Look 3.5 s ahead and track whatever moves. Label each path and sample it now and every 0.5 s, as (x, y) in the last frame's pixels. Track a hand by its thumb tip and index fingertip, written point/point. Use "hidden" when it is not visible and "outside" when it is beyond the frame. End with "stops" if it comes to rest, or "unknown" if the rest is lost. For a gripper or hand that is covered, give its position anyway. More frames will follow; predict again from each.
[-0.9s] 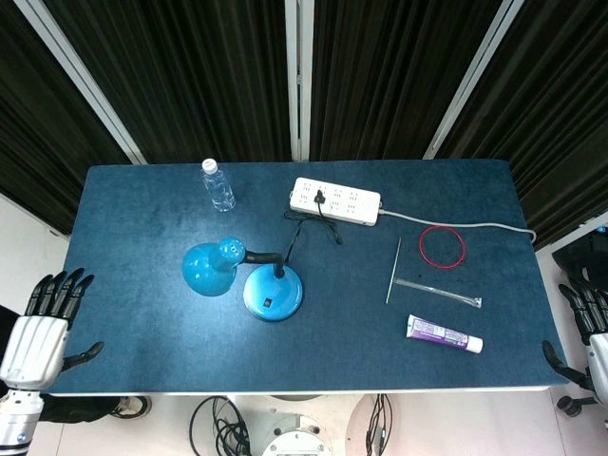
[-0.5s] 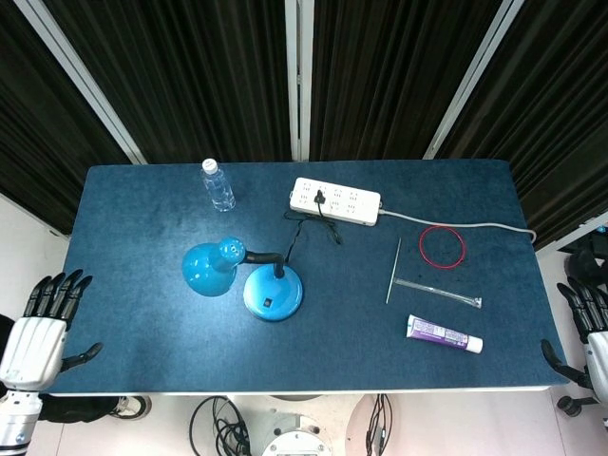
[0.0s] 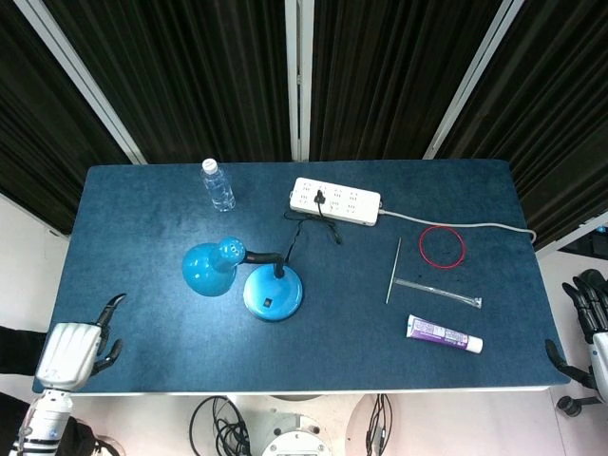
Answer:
left robot hand: (120, 341)/(124, 294) (194, 350)/(207, 310) (233, 337)/(249, 301) (246, 334)/(263, 301) (248, 333)/(267, 301) (250, 333)/(269, 301) (238, 331)/(255, 300) (192, 327)/(203, 294)

